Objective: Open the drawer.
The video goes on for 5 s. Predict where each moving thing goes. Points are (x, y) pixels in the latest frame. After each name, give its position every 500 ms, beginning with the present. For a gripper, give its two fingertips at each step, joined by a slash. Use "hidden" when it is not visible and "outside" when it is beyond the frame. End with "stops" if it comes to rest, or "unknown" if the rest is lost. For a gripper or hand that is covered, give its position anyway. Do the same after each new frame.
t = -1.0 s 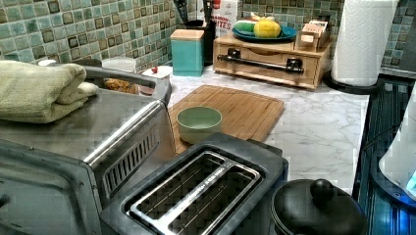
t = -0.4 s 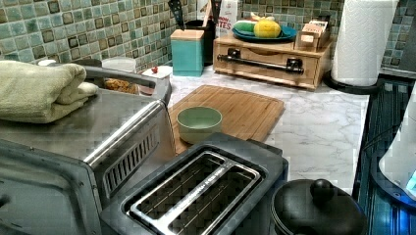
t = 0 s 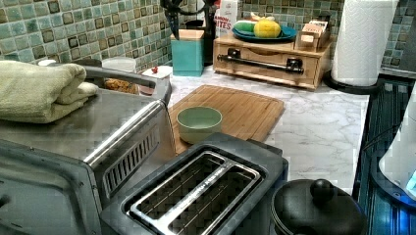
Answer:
black robot gripper: (177, 40)/(209, 40) (200, 49)/(223, 46) (212, 51)/(231, 45) (222, 52)/(238, 43) (231, 56)/(246, 45) (240, 64)/(253, 53) (244, 71)/(257, 59) (242, 76)/(255, 63) (240, 80)/(254, 67) (240, 83)/(254, 70) (239, 86)/(254, 73)

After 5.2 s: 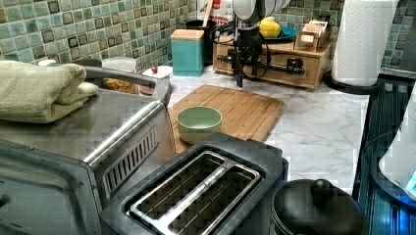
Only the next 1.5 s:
wooden drawer with black handle: (270, 57) (265, 61) (256, 70) (251, 75)
black robot gripper: (239, 87)/(254, 74) (230, 93)/(247, 80) (214, 104)/(233, 91) (207, 108)/(228, 95)

